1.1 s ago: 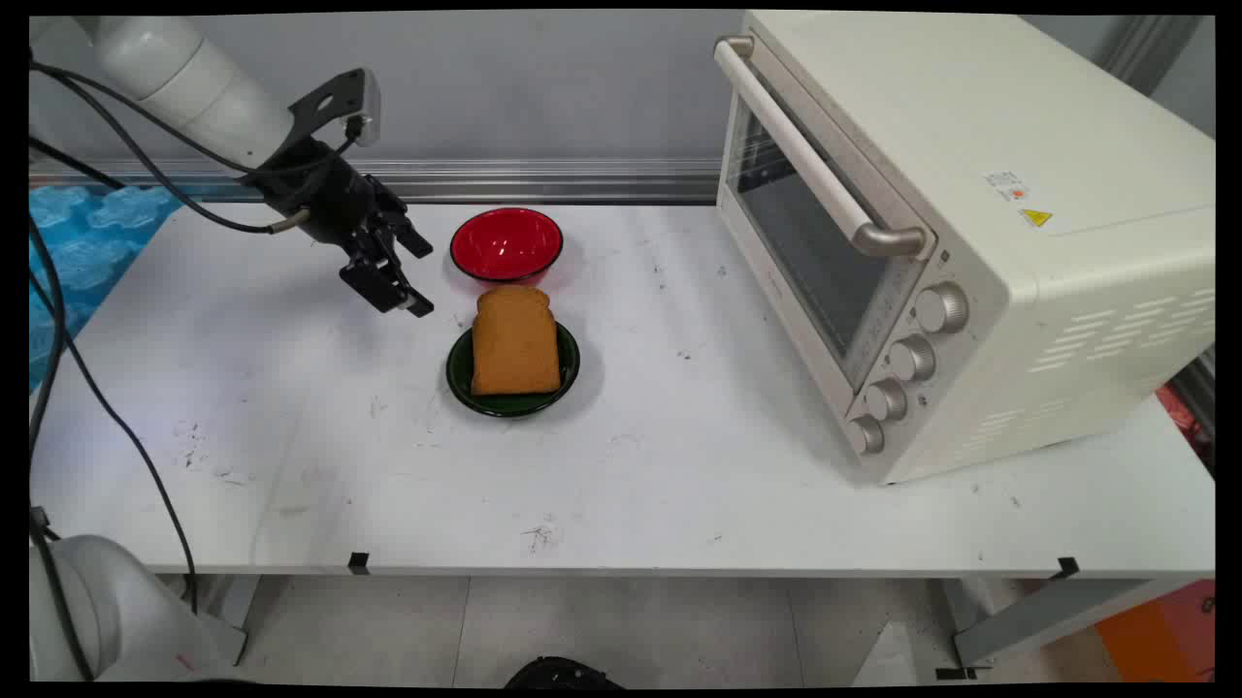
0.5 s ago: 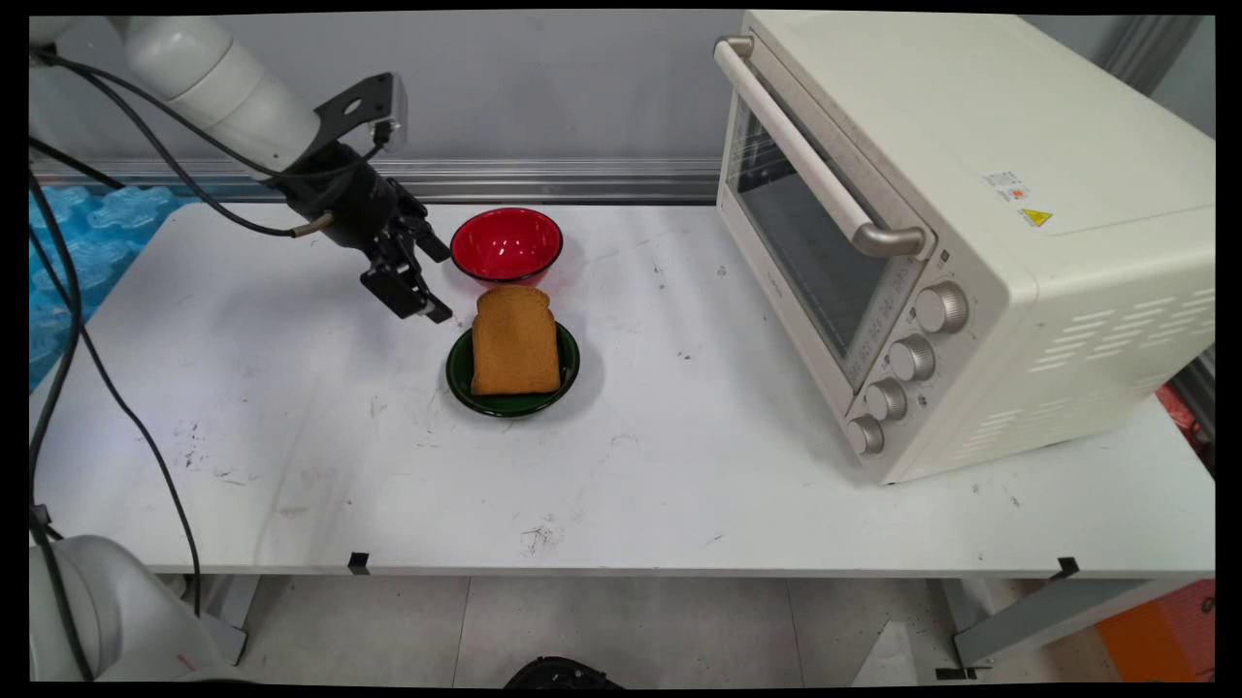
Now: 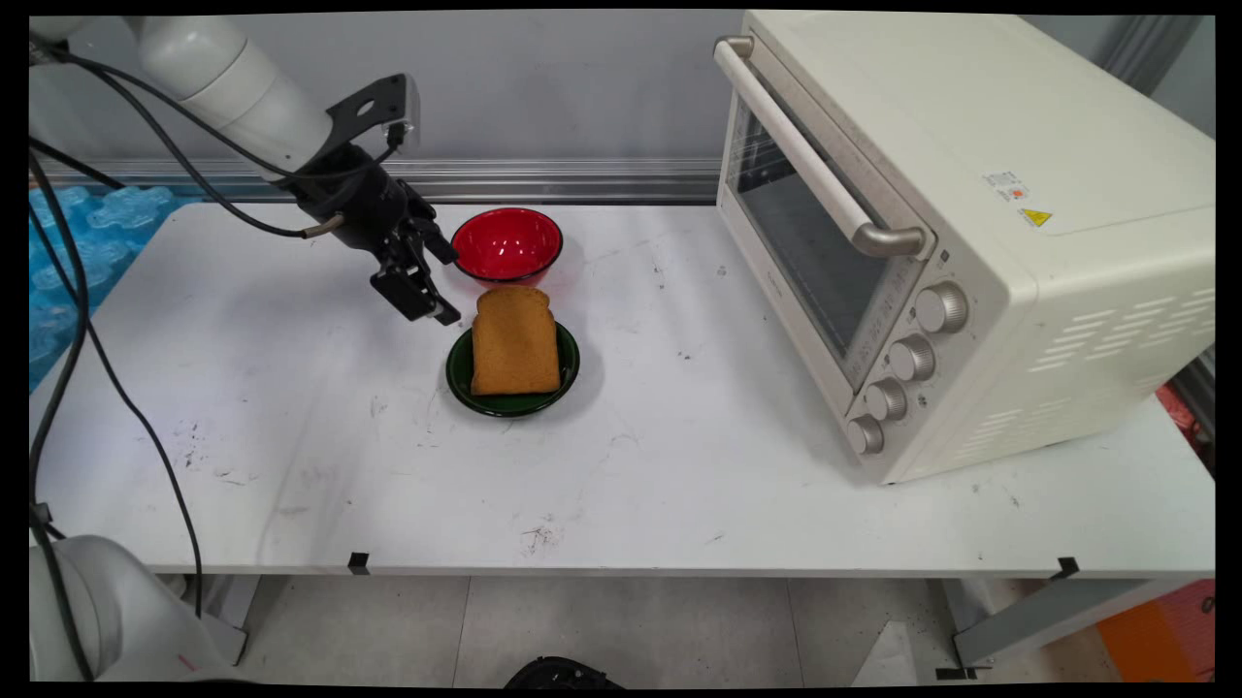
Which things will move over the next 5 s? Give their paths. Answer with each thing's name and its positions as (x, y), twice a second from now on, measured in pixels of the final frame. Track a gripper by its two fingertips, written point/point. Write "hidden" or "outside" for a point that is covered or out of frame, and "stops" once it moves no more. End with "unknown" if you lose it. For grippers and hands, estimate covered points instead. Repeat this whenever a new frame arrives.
robot gripper: (452, 318)/(452, 256) (459, 314)/(458, 252) (479, 299)/(475, 237) (515, 274)/(507, 214) (561, 231)/(546, 195) (608, 191)/(591, 160) (657, 152)/(638, 121) (703, 115)/(682, 84) (742, 84)/(721, 51) (768, 73)/(745, 40) (787, 85)/(764, 50)

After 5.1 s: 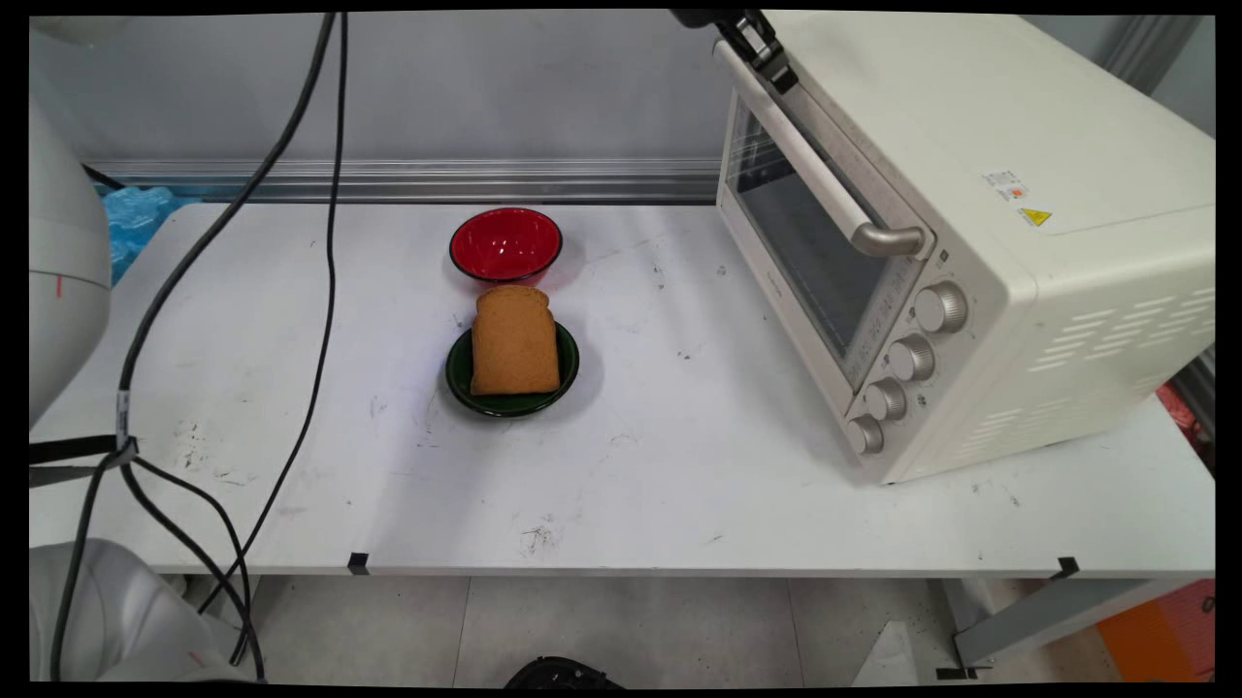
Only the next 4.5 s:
glass oven door with handle: (811, 205) (811, 205) (811, 205) (807, 207) (795, 212) (776, 219) (758, 227) (742, 235) (728, 244) (713, 258)
robot gripper: (790, 87)/(767, 52) (798, 104)/(775, 69) (803, 118)/(780, 83) (796, 126)/(774, 91) (774, 137)/(754, 102) (739, 150)/(720, 115) (705, 163)/(687, 129) (681, 177)/(664, 144) (660, 197)/(644, 163) (636, 222)/(620, 186)

